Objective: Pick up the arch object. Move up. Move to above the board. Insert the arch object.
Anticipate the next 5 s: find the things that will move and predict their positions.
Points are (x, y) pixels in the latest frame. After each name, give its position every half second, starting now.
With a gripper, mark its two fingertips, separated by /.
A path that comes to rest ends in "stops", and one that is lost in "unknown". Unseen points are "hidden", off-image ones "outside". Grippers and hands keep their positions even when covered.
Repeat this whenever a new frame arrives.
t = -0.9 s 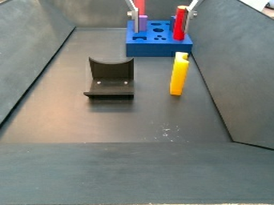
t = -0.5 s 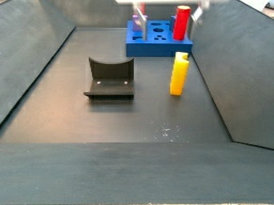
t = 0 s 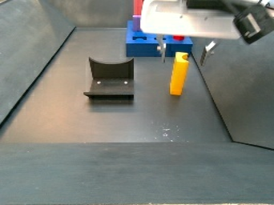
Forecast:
yellow arch block: (179, 74) (179, 74) (181, 73) (183, 71) (182, 61) (181, 50) (179, 36) (176, 20) (172, 3) hidden hidden
gripper: (165, 61)/(199, 63) (164, 74)/(195, 77) (170, 74)/(184, 76) (172, 74)/(186, 75) (169, 72)/(183, 73) (172, 55)/(187, 57) (165, 36)/(182, 38) (160, 8)/(179, 11) outside outside outside

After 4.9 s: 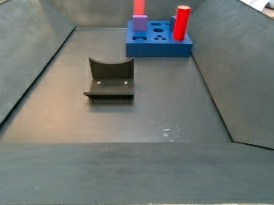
yellow arch block: hidden hidden hidden hidden hidden (144, 0) (145, 4) (147, 12) (144, 20) (142, 23) (140, 24)
gripper: outside outside outside outside outside outside outside/(145, 1) (145, 13)/(146, 17) (143, 21)/(144, 25) (138, 21)/(139, 26) (140, 22)/(141, 27)

